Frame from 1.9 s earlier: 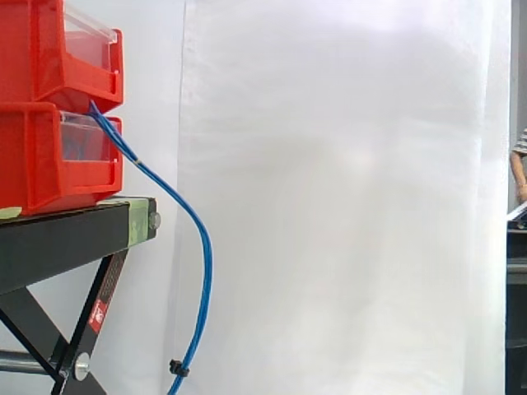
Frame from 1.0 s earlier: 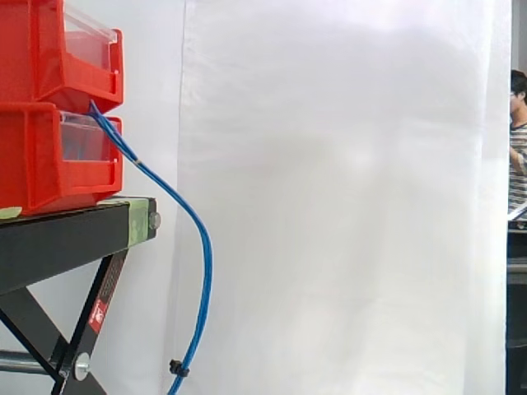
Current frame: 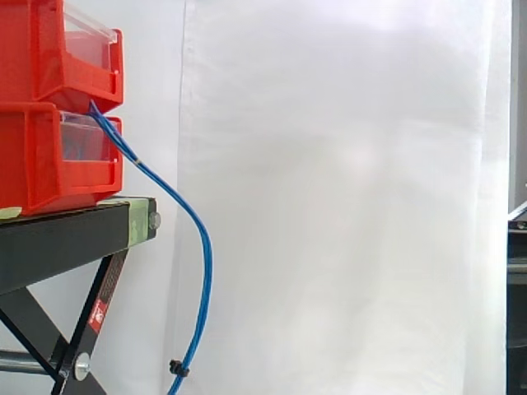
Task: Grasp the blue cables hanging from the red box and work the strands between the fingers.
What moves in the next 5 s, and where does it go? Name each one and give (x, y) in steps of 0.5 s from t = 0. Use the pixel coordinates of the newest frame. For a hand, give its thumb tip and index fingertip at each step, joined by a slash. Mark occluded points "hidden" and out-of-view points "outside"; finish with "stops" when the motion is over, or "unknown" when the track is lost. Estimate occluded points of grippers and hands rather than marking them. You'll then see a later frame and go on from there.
five-fingered robot hand: outside outside outside (349, 3)/(243, 19) (366, 19)/(254, 114) (352, 64)/(240, 198) (311, 113)/(212, 233) (291, 117)/(194, 231) (253, 130)/(155, 238) (214, 153)/(122, 258) (196, 171)/(116, 277)

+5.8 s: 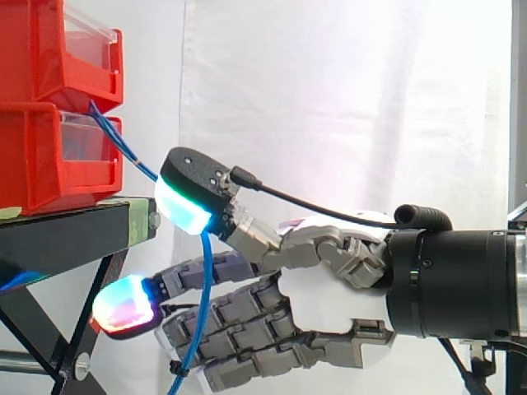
blue cable bundle: (171, 239) (164, 243) (159, 245) (159, 244) (165, 243) (188, 248) (223, 259) (227, 259) stops
five-fingered robot hand: (168, 198)/(105, 308) (154, 201)/(78, 322) (145, 201)/(59, 329) (146, 191)/(58, 321) (149, 180)/(65, 314) (147, 185)/(71, 319) (142, 193)/(72, 327) (141, 193)/(73, 333) (140, 194)/(74, 336) (139, 194)/(75, 339) (138, 195)/(76, 342)

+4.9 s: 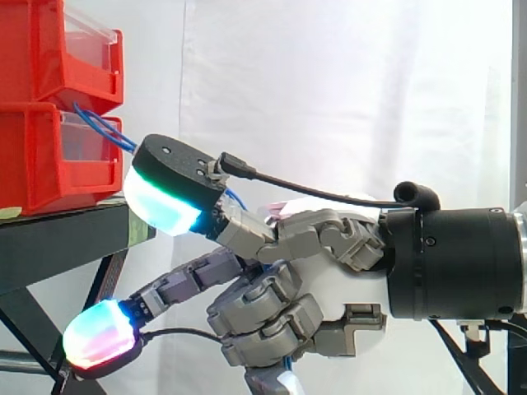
blue cable bundle: (229, 259) (229, 259) (229, 259) (229, 259) (229, 259) (229, 259) (229, 259) (229, 260) (231, 230) (253, 225) (248, 214)
five-fingered robot hand: (138, 195)/(76, 342) (138, 195)/(76, 342) (138, 195)/(76, 342) (138, 196)/(76, 342) (138, 196)/(76, 342) (138, 196)/(76, 342) (138, 195)/(76, 342) (138, 196)/(77, 345) (142, 91)/(78, 266) (170, 61)/(111, 237) (181, 35)/(129, 195)

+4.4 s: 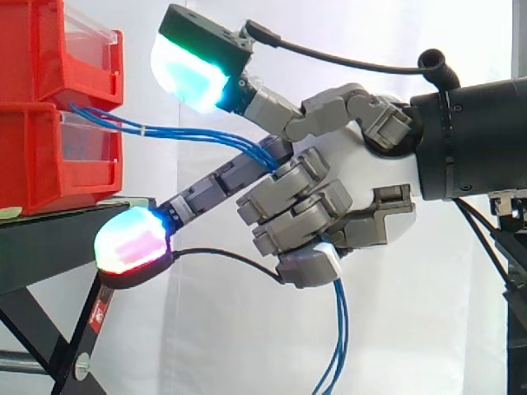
blue cable bundle: (254, 227) (246, 216) (254, 205) (254, 201) (252, 203) (249, 214) (259, 211) (268, 202) (268, 190) stops
five-fingered robot hand: (166, 67)/(107, 244) (183, 39)/(128, 207) (175, 19)/(133, 148) (169, 19)/(135, 136) (165, 26)/(139, 133) (161, 44)/(152, 128) (173, 54)/(161, 136) (181, 59)/(180, 131) (169, 53)/(180, 98) (167, 75)/(176, 107) (166, 81)/(170, 110)

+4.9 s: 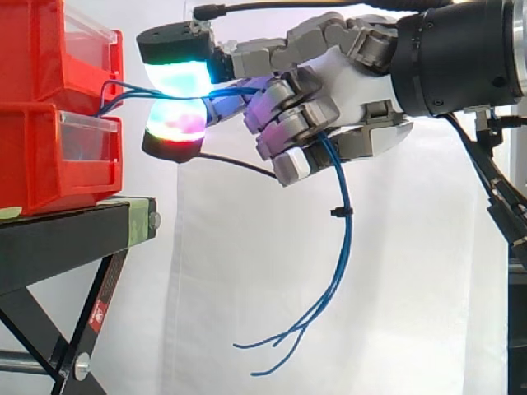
blue cable bundle: (268, 189) (268, 185) (270, 184) (271, 184) (271, 184) (270, 184) (267, 179) (262, 177) stops
five-fingered robot hand: (167, 83)/(170, 112) (161, 72)/(170, 105) (163, 76)/(164, 107) (164, 79)/(158, 110) (165, 80)/(160, 110) (165, 81)/(164, 110) (164, 74)/(158, 103) (158, 61)/(159, 91) (160, 70)/(158, 99) (158, 59)/(161, 88) (159, 62)/(161, 89)

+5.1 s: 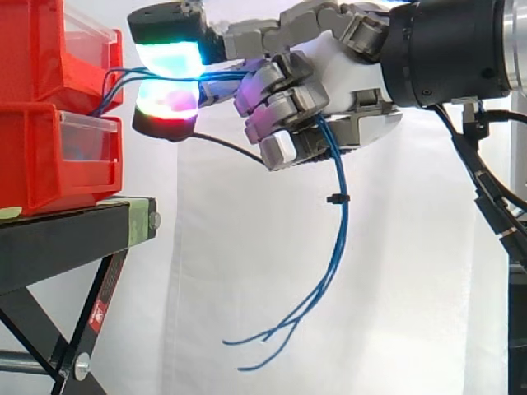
blue cable bundle: (263, 178) (259, 175) (263, 177) (262, 176) (262, 177) (262, 178) (263, 176) (261, 174) (249, 168) (244, 165) (243, 165)
five-fingered robot hand: (160, 64)/(161, 91) (158, 58)/(162, 87) (161, 68)/(160, 95) (159, 62)/(154, 92) (162, 67)/(152, 94) (162, 75)/(149, 96) (164, 81)/(147, 99) (163, 80)/(147, 95) (157, 30)/(174, 50) (154, 18)/(178, 38) (154, 17)/(181, 38)

